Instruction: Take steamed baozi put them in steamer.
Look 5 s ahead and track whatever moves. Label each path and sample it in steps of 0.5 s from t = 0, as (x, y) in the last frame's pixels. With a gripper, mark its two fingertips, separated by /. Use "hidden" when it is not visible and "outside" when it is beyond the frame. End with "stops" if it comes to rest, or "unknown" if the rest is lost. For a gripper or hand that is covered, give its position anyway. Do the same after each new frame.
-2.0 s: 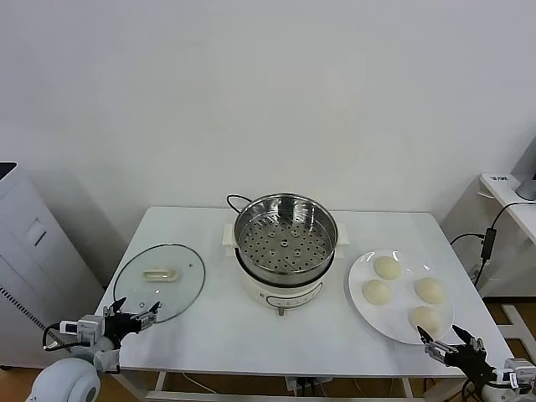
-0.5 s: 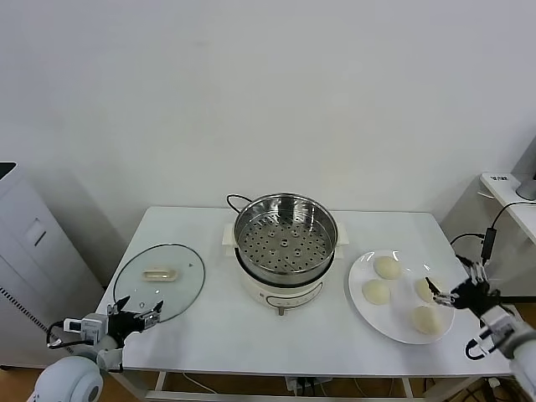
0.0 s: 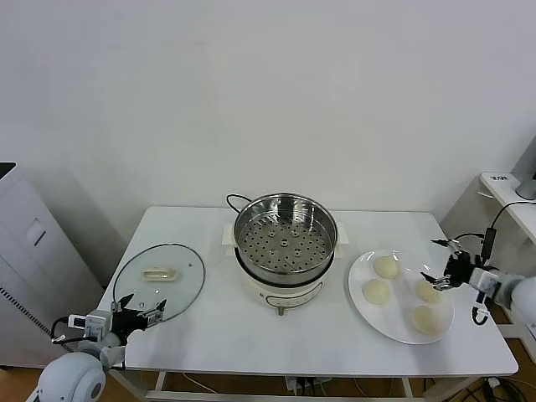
white baozi: (387, 267) (387, 267) (387, 267) (387, 267) (387, 267) (386, 258) (370, 210) (327, 186) (295, 203) (285, 218) (285, 224)
robot's right gripper: (427, 245)/(419, 274) (400, 247)/(402, 276) (387, 249)/(396, 276) (384, 255)/(393, 278) (386, 263)/(392, 279) (388, 249)/(394, 264) (357, 186)/(365, 202) (303, 179)/(318, 191) (285, 207)/(302, 212) (279, 220)/(295, 224) (275, 224)/(298, 229)

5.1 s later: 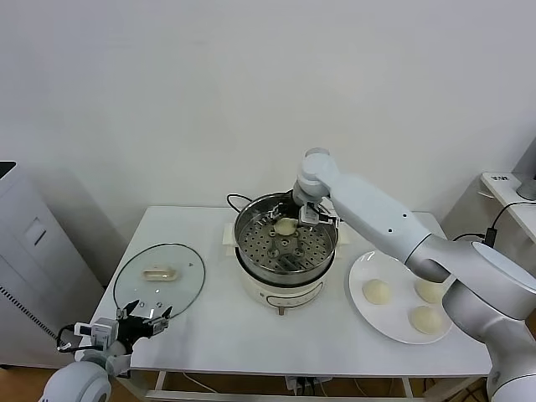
white baozi: (377, 291) (377, 291) (377, 291) (377, 291) (377, 291) (377, 291) (377, 291) (377, 291) (351, 257) (325, 223) (291, 208)
robot's right gripper: (274, 224)/(300, 229) (290, 207)/(319, 218) (335, 209)/(361, 230) (374, 234)/(389, 262) (381, 260)/(392, 288) (378, 274)/(387, 301) (377, 285)/(383, 304) (379, 287)/(383, 301) (385, 251)/(390, 265) (341, 204)/(343, 218) (285, 209)/(285, 223)

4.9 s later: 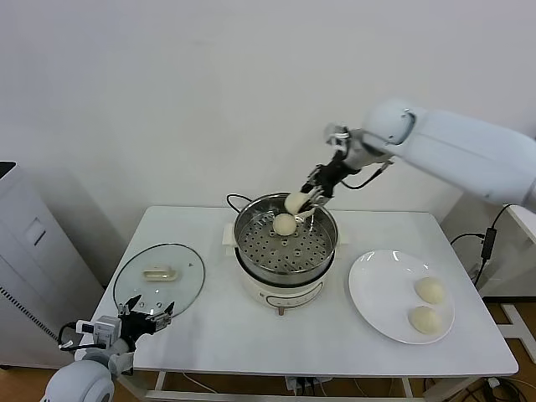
white baozi: (297, 203) (265, 227) (263, 236) stops
white baozi: (425, 319) (425, 319) (425, 319) (425, 319) (425, 319) (425, 319) (425, 319) (425, 319) (425, 319) (425, 319) (414, 287)
robot's right gripper: (294, 204)/(294, 218) (270, 226)/(269, 239) (268, 232)/(266, 245) (270, 225)/(266, 249) (303, 204)/(304, 230) (377, 222)/(386, 249) (408, 261)/(422, 290) (416, 287)/(432, 317) (421, 302)/(437, 331) (422, 313)/(431, 329) (413, 284)/(422, 298)

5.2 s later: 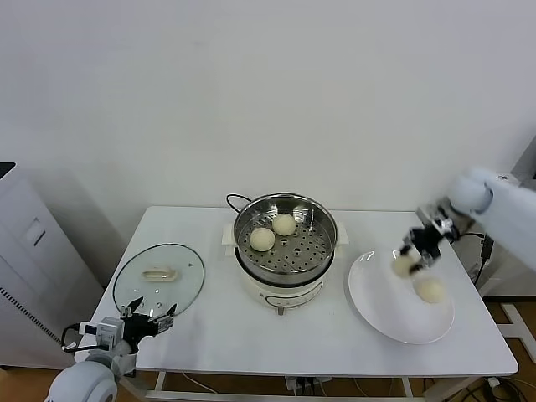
white baozi: (406, 265) (338, 215) (304, 238) (285, 256) (285, 263) stops
robot's right gripper: (396, 250)/(404, 264) (326, 208)/(337, 221) (284, 233)/(300, 240) (277, 261)/(294, 263) (274, 268)/(300, 270) (290, 222)/(320, 233) (363, 198)/(387, 219) (412, 226)/(429, 251) (424, 253)/(438, 279) (426, 270)/(440, 297) (429, 282)/(440, 303)

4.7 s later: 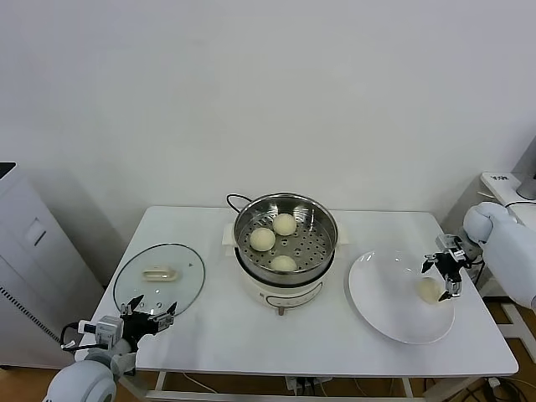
white baozi: (430, 290) (430, 290) (409, 262) (389, 233) (350, 216) (319, 222) (311, 237) (311, 245) stops
robot's left gripper: (142, 298)/(174, 304) (143, 299)/(175, 305) (143, 299)/(175, 305) (143, 298)/(175, 303) (144, 297)/(176, 303) (144, 298)/(176, 304) (143, 298)/(175, 304) (143, 299)/(175, 304) (140, 294)/(172, 299) (132, 286)/(164, 290) (124, 275)/(157, 281)
robot's right gripper: (427, 275)/(441, 302) (428, 284)/(436, 301) (428, 272)/(436, 287) (402, 229)/(408, 244) (349, 210)/(351, 225) (323, 217)/(323, 232) (318, 234)/(317, 248) (317, 232)/(314, 256) (318, 205)/(309, 227) (344, 173)/(326, 189) (388, 179)/(363, 187)

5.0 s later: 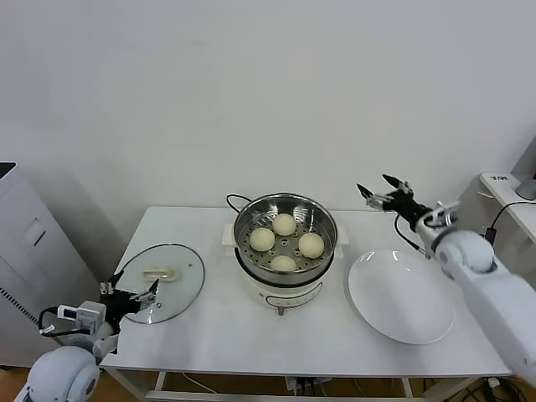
glass lid with cream handle: (159, 283) (159, 283) (159, 283) (159, 283) (159, 283) (158, 283) (152, 280) (162, 249) (177, 223) (213, 217) (246, 216)
robot's left gripper: (124, 275)/(157, 281) (118, 261)/(147, 279) (144, 262)/(156, 284) (154, 260)/(158, 280) (157, 255)/(159, 275) (156, 252)/(157, 267) (153, 257)/(153, 260) (151, 225)/(151, 227) (172, 197)/(172, 199) (207, 190)/(207, 191) (243, 190)/(243, 192)
robot's right gripper: (388, 179)/(363, 187) (422, 222)/(394, 224) (433, 249)/(404, 249) (431, 255)/(402, 255) (432, 258)/(403, 258) (433, 258)/(404, 258) (434, 253)/(405, 253) (439, 247)/(409, 248) stops

